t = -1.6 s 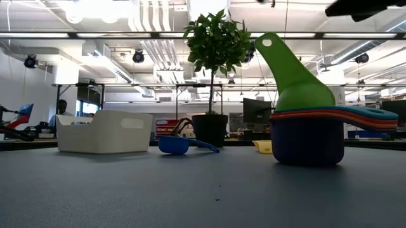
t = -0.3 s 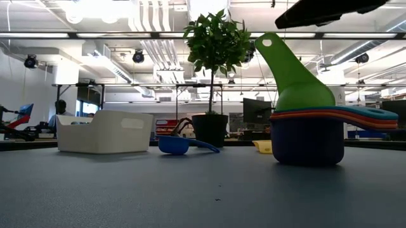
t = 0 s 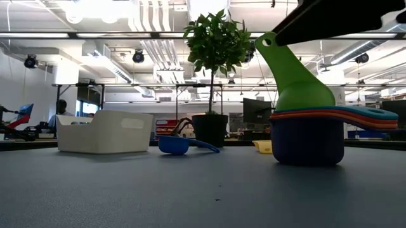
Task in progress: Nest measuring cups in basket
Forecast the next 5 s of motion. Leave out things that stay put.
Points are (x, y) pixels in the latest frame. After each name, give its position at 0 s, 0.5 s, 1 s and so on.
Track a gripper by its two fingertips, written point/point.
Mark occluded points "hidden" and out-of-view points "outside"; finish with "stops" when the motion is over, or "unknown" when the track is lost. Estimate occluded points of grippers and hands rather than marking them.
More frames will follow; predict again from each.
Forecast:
green measuring cup: (298, 86) (309, 78) (323, 66) (344, 40) (358, 22) (339, 40) (335, 58) (336, 69) (336, 84) (335, 99) (335, 115)
stack of purple, orange, red and teal measuring cups: (318, 134) (333, 134) (346, 134) (348, 134) stops
robot's left gripper: outside outside outside outside outside outside outside outside outside (212, 4)/(213, 8) (275, 101)/(275, 101)
robot's right gripper: (274, 42)/(267, 42) (263, 41)/(263, 41) (269, 24)/(269, 24) outside outside outside outside (328, 15)/(323, 5) outside outside outside

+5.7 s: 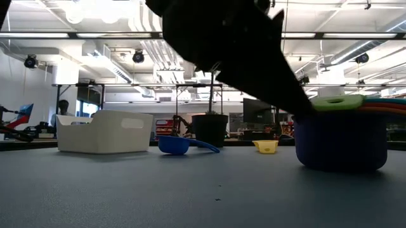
green measuring cup: (338, 115) (348, 114) (351, 114) (357, 113) stops
robot's left gripper: (308, 113)/(308, 113) (320, 103)/(320, 103) (348, 104)/(348, 104) (326, 71)/(326, 71) (250, 1)/(250, 1) outside outside stops
robot's right gripper: outside outside outside outside (353, 3)/(353, 4) outside (262, 5)/(262, 5) (305, 72)/(305, 72) (347, 91)/(347, 91) (339, 80)/(339, 81) (365, 90)/(365, 90)

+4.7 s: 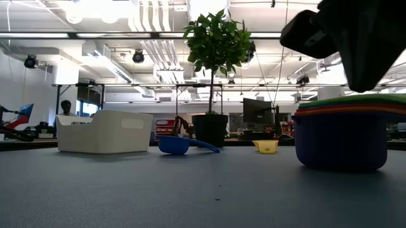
robot's left gripper: outside outside outside outside outside outside outside (163, 2)/(163, 2) stops
robot's right gripper: (353, 90)/(352, 90) (361, 79)/(361, 79) (363, 101)/(363, 101) (369, 94)/(368, 94) outside (401, 90)/(401, 90) (259, 71)/(259, 71) (210, 99)/(210, 99) (197, 121)/(197, 120) (196, 127)/(194, 125) (198, 151)/(195, 146)

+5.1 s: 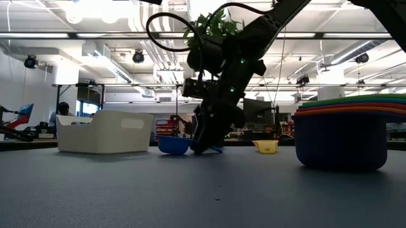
blue measuring cup: (183, 144) (179, 136) (198, 64) (205, 113) (211, 153) (211, 153) (211, 153) (212, 153) (218, 153) (223, 154) (224, 153)
robot's left gripper: (163, 2)/(163, 2) (163, 0)/(163, 0) outside outside outside outside outside outside outside outside (151, 25)/(151, 25)
robot's right gripper: (198, 149)/(195, 145) (194, 138)/(194, 137) (207, 68)/(211, 75) (265, 23)/(271, 33) (277, 34)/(280, 40) (217, 62)/(226, 71) (169, 108)/(181, 106) (168, 142)/(179, 138) (175, 147)/(179, 150) (170, 142)/(171, 144) (191, 108)/(191, 108)

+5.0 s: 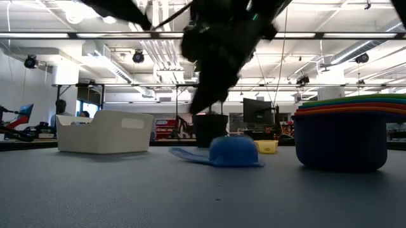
blue measuring cup: (224, 153) (223, 154) (223, 154) (226, 154) (235, 152) (238, 147) (239, 138) (238, 127) (232, 91) (231, 65) (248, 57)
robot's left gripper: (151, 25)/(151, 25) (169, 103)/(169, 102) (173, 143)/(184, 141) (177, 150)/(188, 147) (189, 153)/(191, 153) (194, 124)/(194, 124) (200, 102)/(200, 102) (204, 90)/(204, 89) (204, 76)/(204, 76) outside outside
robot's right gripper: (191, 108)/(191, 108) (245, 40)/(245, 40) (267, 38)/(267, 38) (268, 44)/(268, 44) (269, 44)/(269, 45) (264, 60)/(264, 60) (229, 83)/(227, 89) (206, 110)/(204, 115) (199, 99)/(199, 99) (210, 30)/(210, 30) (235, 20)/(235, 20)

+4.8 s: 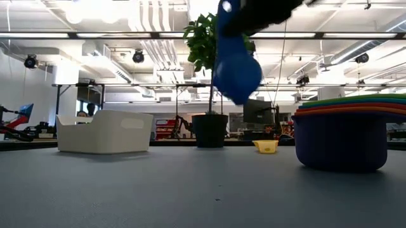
blue measuring cup: (235, 58) (267, 54) (298, 50) (330, 46) (333, 59) (338, 63) (346, 66) (352, 74) (352, 82) (356, 104) (356, 104)
robot's right gripper: (224, 31)/(224, 31) outside outside (337, 6)/(337, 6) (340, 29)/(340, 29) (349, 27)/(349, 26) (359, 30)/(351, 22) (379, 37)/(355, 25) outside/(372, 41) outside outside

